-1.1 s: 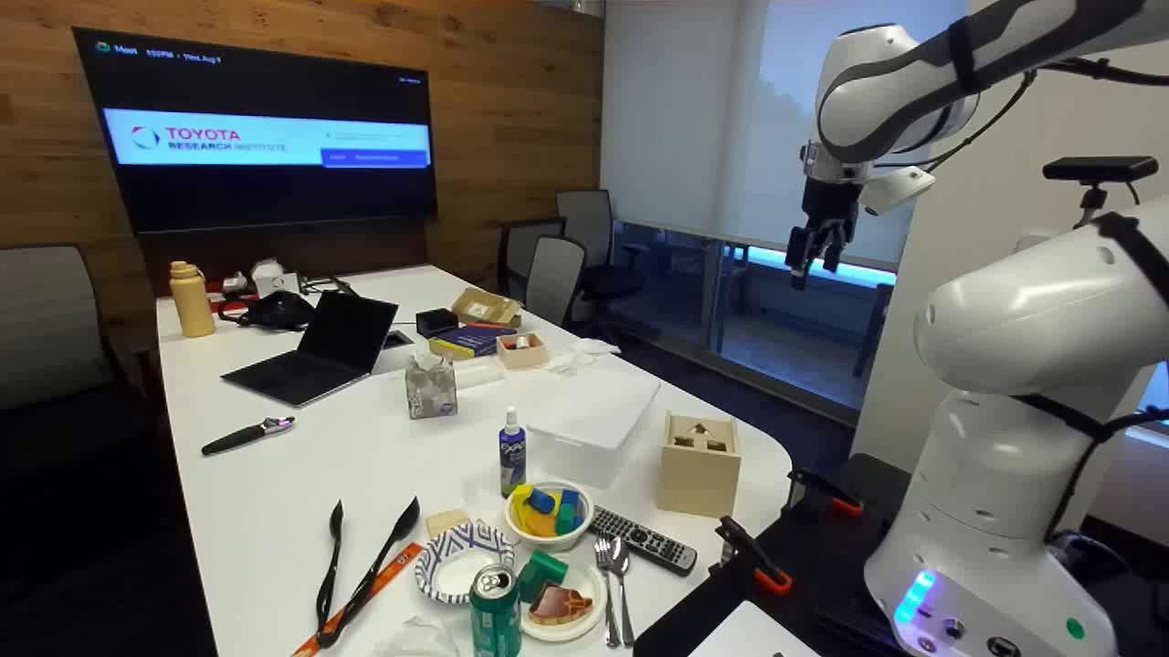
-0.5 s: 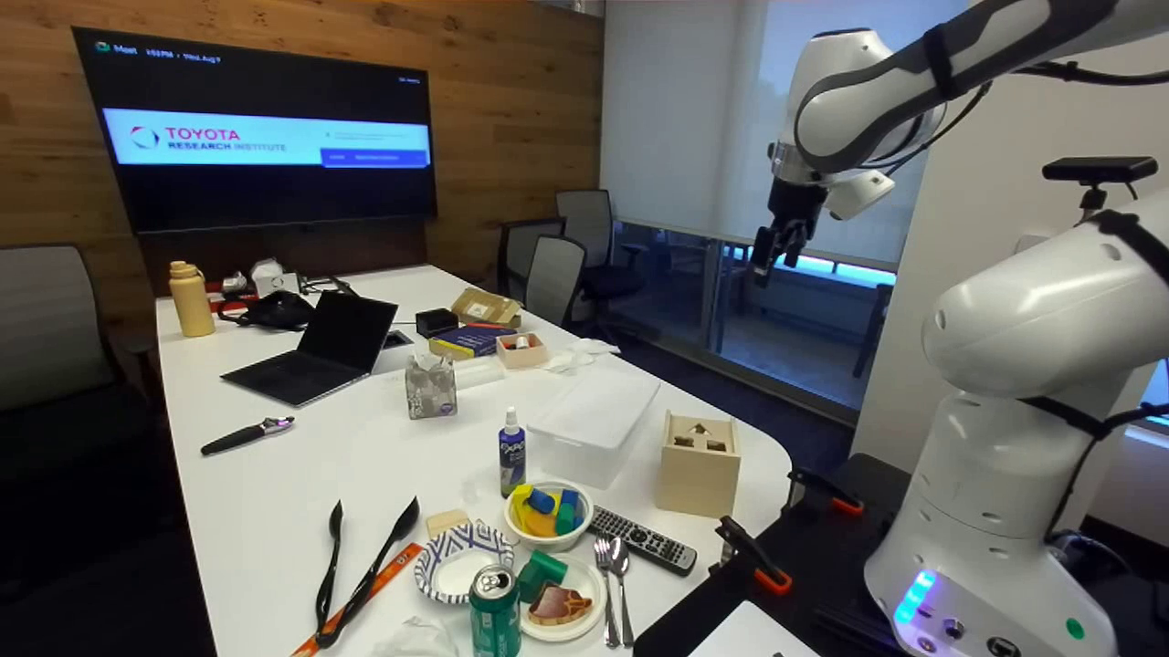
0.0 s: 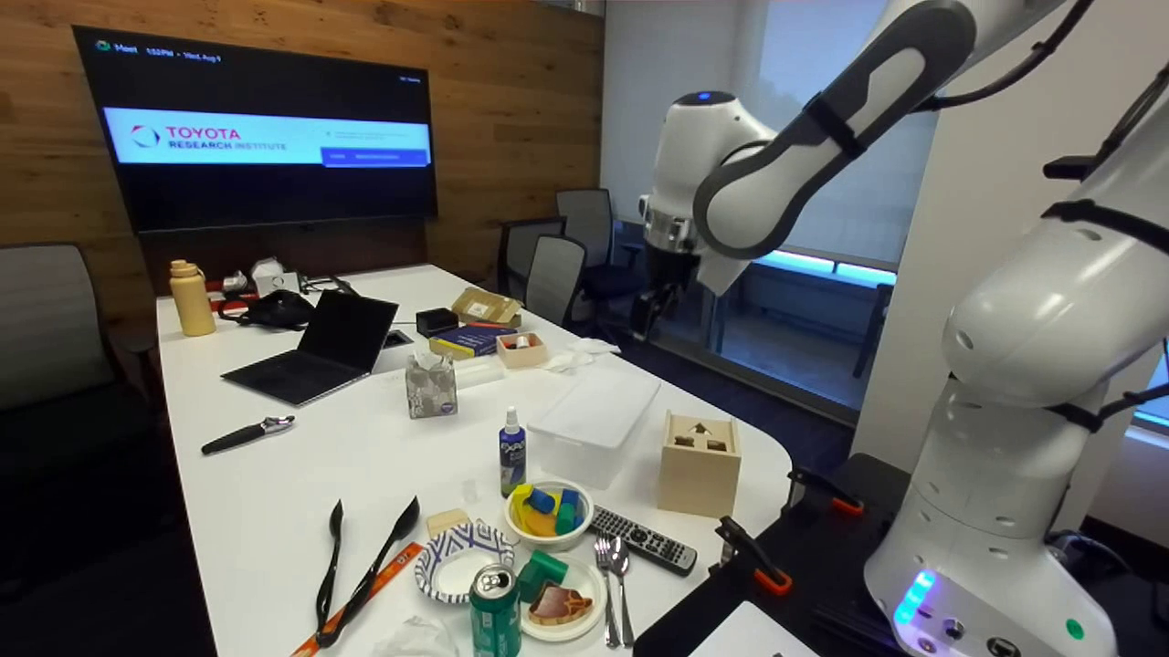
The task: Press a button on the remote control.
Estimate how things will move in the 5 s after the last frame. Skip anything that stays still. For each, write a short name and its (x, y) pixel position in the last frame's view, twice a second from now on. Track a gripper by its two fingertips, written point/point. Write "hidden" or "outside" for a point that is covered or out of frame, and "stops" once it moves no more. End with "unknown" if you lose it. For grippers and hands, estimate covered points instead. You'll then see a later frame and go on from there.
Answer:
gripper: (665, 319)/(640, 346) (645, 406)/(612, 436) (647, 440)/(612, 468) (643, 468)/(610, 494) (645, 507)/(613, 529) (640, 527)/(628, 536) stops

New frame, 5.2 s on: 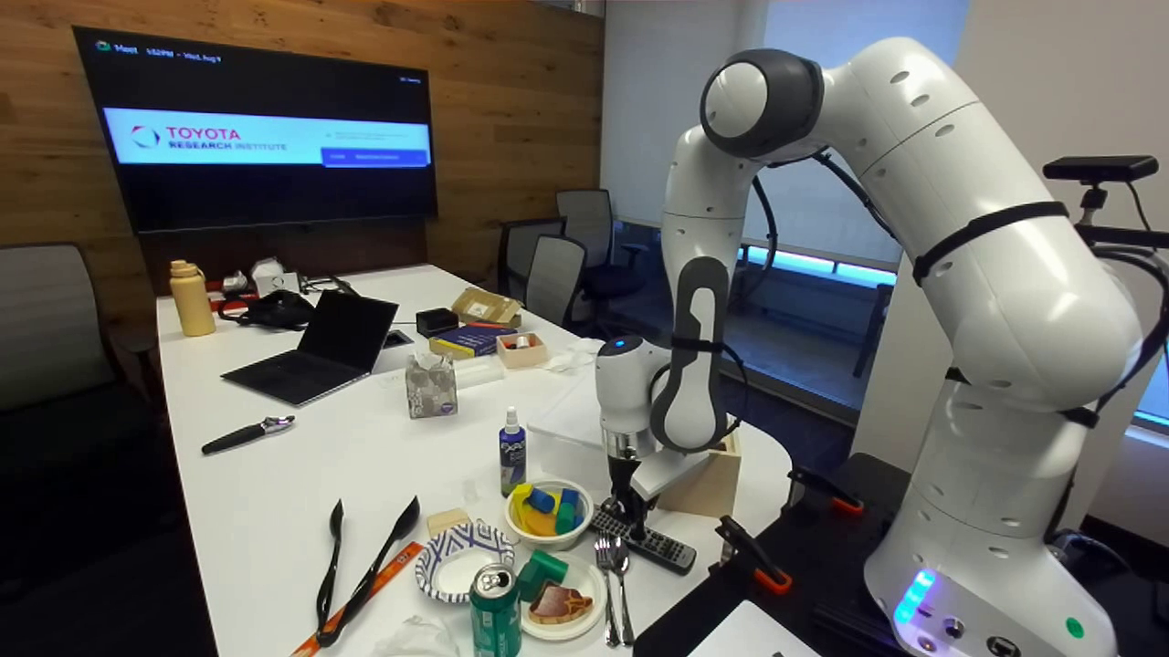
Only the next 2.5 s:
gripper: (636, 534)/(636, 534) (629, 531)/(628, 531) (630, 527)/(630, 528) (629, 489)/(625, 493) (626, 440)/(603, 459) (619, 410)/(588, 436)

